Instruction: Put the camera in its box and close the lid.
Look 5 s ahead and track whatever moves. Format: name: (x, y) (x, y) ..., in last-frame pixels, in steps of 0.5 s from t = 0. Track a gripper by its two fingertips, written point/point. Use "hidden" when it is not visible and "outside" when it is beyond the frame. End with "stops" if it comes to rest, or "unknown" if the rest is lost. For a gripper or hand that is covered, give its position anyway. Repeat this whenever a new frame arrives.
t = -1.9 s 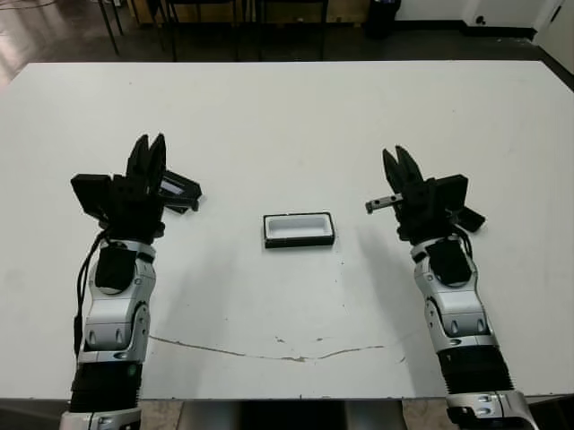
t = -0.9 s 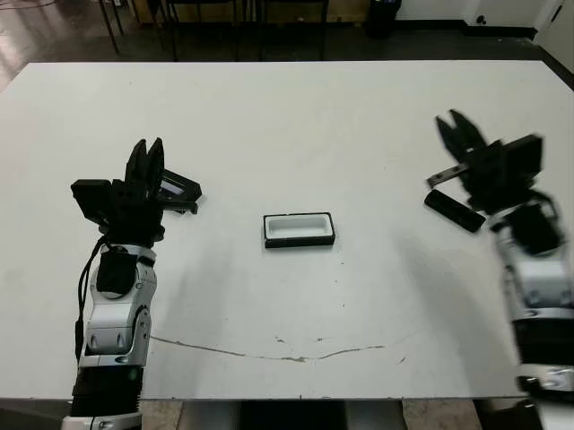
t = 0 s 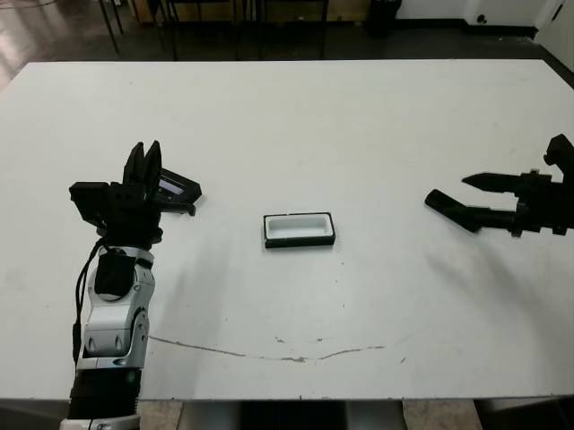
small black camera: (455, 211) (455, 211) (455, 211) (455, 211) (454, 211) (454, 211) (446, 210) (435, 174) (358, 171) (317, 203) (312, 211)
right gripper: (448, 211)/(461, 180) (443, 222)/(471, 183) (440, 228)/(472, 194) (435, 239)/(466, 212) (443, 231)/(466, 212) (452, 223)/(466, 212) (448, 224)/(461, 211) (438, 188)/(451, 173) (366, 184)/(370, 164) (329, 211)/(329, 190) (326, 219)/(325, 198)

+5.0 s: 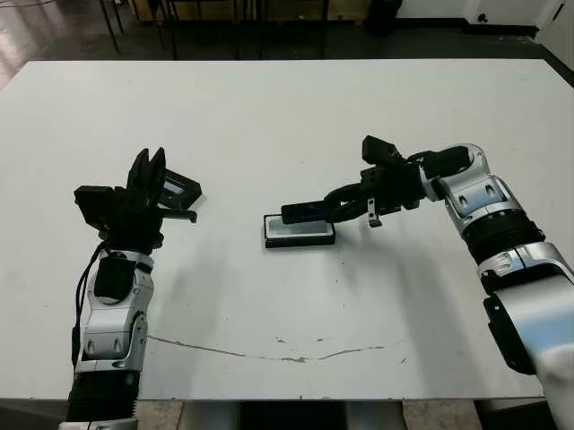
small black camera: (312, 211) (311, 215) (311, 217) (311, 219) (311, 222) (311, 223) (301, 224) stops
left gripper: (146, 149)/(162, 147) (146, 149)/(162, 148) (149, 149)/(165, 148) (153, 150)/(168, 149) (155, 151)/(171, 150) (156, 152)/(171, 150) (157, 154)/(171, 153) (155, 156)/(170, 155) stops
right gripper: (326, 219)/(325, 198) (324, 223)/(323, 201) (324, 225)/(323, 203) (324, 226)/(323, 205) (325, 228)/(323, 206) (324, 230)/(322, 208) (315, 231)/(313, 210) (304, 234)/(300, 209) (316, 204)/(320, 150) (313, 176)/(337, 116) (306, 194)/(324, 161)

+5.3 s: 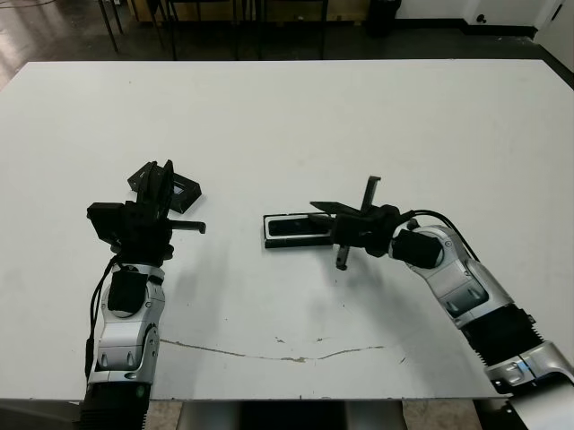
black box lid: (165, 187) (165, 187) (165, 187) (165, 187) (165, 187) (163, 188) (151, 194) (123, 202) (106, 204) stops
left gripper: (155, 161)/(170, 159) (152, 160)/(167, 159) (167, 114)/(179, 121) (179, 87)/(190, 100) (176, 134)/(192, 142) (175, 163)/(186, 172) (169, 185)/(180, 194) (142, 193)/(152, 201) (139, 205)/(146, 214) (213, 133)/(221, 145) (85, 157)/(136, 171)
right gripper: (308, 216)/(310, 203) (339, 210)/(343, 198) (356, 169)/(364, 158) (370, 140)/(382, 129) (372, 155)/(383, 145) (373, 165)/(385, 156) (374, 171)/(385, 162) (372, 173)/(384, 164) stops

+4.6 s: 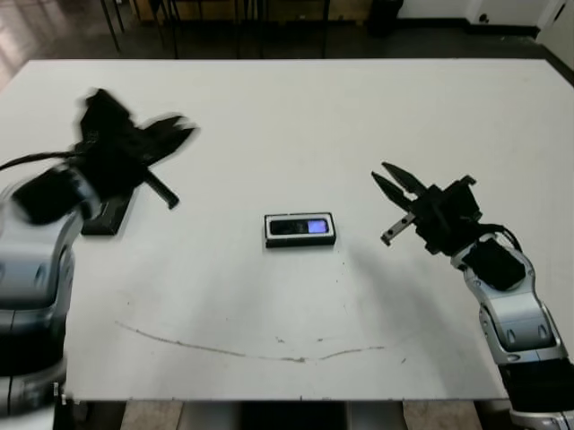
black box lid: (106, 204) (106, 204) (106, 204) (106, 204) (106, 204) (107, 204) (114, 191) (131, 159) (198, 162) (251, 201) (264, 210)
left gripper: (183, 116)/(197, 128) (60, 168)/(120, 182) (70, 185)/(142, 193) (70, 205)/(142, 208) (69, 218)/(141, 219) (74, 219)/(137, 219) (84, 206)/(136, 207) (96, 175)/(152, 185) (162, 163)/(200, 193) (219, 183)/(235, 228) (235, 190)/(246, 234)
right gripper: (371, 172)/(382, 162) (369, 174)/(379, 164) (369, 176)/(380, 166) (372, 178)/(382, 169) (375, 179)/(385, 170) (378, 181)/(388, 172) (379, 185)/(389, 175) (379, 187)/(389, 177) (384, 172)/(394, 162) (401, 147)/(411, 139) (411, 139)/(420, 131)

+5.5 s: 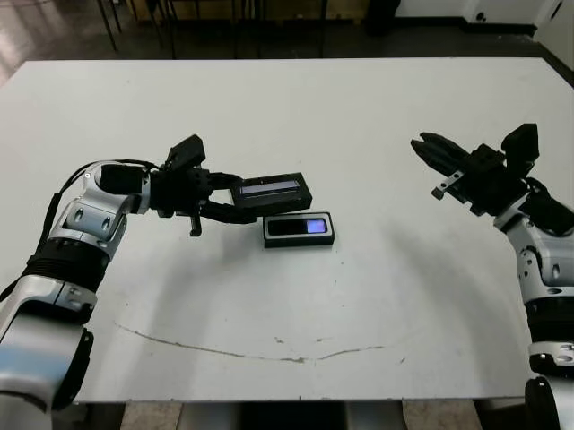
black box lid: (271, 194) (275, 202) (279, 210) (286, 217) (294, 223) (300, 225) (304, 227) (304, 228) (300, 228) stops
left gripper: (242, 179)/(257, 219) (246, 191)/(258, 229) (249, 202)/(259, 238) (256, 209)/(263, 245) (265, 212)/(268, 250) (270, 213)/(273, 253) (275, 214)/(278, 254) (276, 215)/(278, 254) (267, 211)/(265, 254) (203, 189)/(205, 244) (203, 133)/(234, 168)
right gripper: (411, 142)/(420, 133) (411, 144)/(420, 136) (411, 147)/(420, 139) (412, 148)/(421, 140) (414, 148)/(423, 140) (414, 148)/(423, 140) (413, 151)/(422, 142) (411, 153)/(420, 145) (408, 155)/(417, 147) (403, 156)/(411, 149) (392, 151)/(402, 144)

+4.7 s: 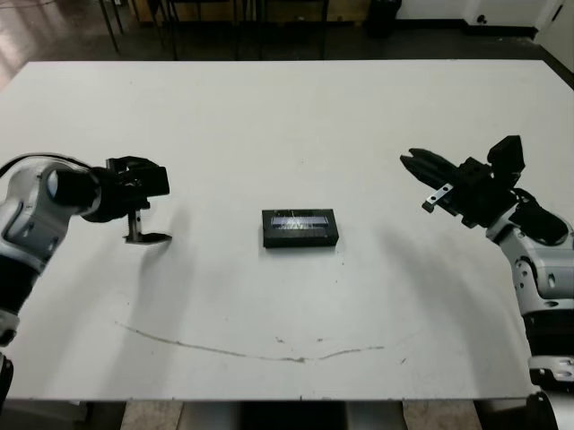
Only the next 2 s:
left gripper: (165, 176)/(172, 237) (229, 104)/(275, 121) (259, 163)/(284, 171) (279, 198)/(293, 201) (283, 207)/(294, 213)
right gripper: (400, 157)/(409, 150) (387, 148)/(397, 141) (382, 148)/(393, 142) stops

